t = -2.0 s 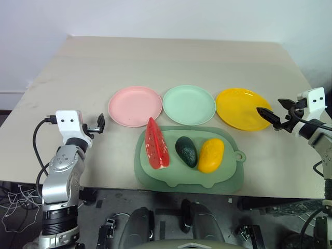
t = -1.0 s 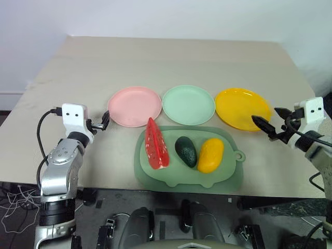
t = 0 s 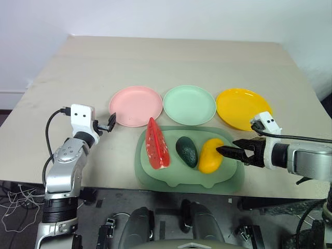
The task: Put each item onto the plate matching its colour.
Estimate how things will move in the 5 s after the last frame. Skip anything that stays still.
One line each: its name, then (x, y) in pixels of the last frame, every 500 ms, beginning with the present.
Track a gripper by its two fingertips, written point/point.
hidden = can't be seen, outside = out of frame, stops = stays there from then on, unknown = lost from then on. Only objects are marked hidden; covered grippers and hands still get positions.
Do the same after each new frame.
yellow mango: (211, 156) (208, 155) (205, 154) (204, 153) (205, 153) (220, 143) (244, 103) (248, 102) (252, 101) stops
right gripper: (216, 149)/(232, 142) (206, 148)/(219, 148) (199, 148)/(211, 149) (196, 146)/(206, 149) (196, 146)/(204, 149) (211, 136)/(218, 139) (235, 96)/(244, 97) (240, 89)/(259, 79) (205, 122)/(218, 115) (183, 147)/(194, 143) (174, 152)/(187, 147)

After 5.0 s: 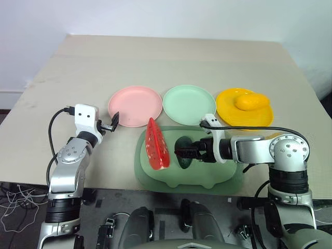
dark green avocado: (184, 152) (186, 150) (197, 108) (193, 105) (199, 107) stops
red watermelon slice: (157, 145) (157, 145) (157, 145) (157, 145) (153, 147) (154, 147) (156, 152) (155, 147) (153, 127) (133, 103) (134, 102)
left gripper: (119, 112)/(95, 111) (119, 112)/(95, 112) (119, 113)/(95, 112) (123, 114)/(99, 110) (171, 113)/(149, 105) (169, 125)/(150, 120) (167, 141)/(151, 137) (167, 143)/(151, 140) (164, 125)/(149, 124) (141, 100)/(127, 99) (141, 95)/(123, 93)
right gripper: (174, 152)/(187, 147) (176, 149)/(186, 147) (188, 108)/(196, 104) (186, 102)/(198, 96) (198, 100)/(211, 85) (192, 103)/(205, 88) (191, 104)/(205, 89) (191, 101)/(206, 88) (193, 100)/(209, 87) (200, 97)/(219, 85) (221, 100)/(242, 88)

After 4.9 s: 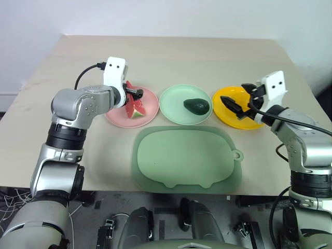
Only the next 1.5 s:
left gripper: (143, 92)/(125, 91) (135, 107)/(116, 102) (128, 122)/(108, 113) (121, 129)/(101, 118)
right gripper: (220, 96)/(241, 85) (225, 113)/(244, 101) (230, 129)/(246, 117) (230, 137)/(245, 125)

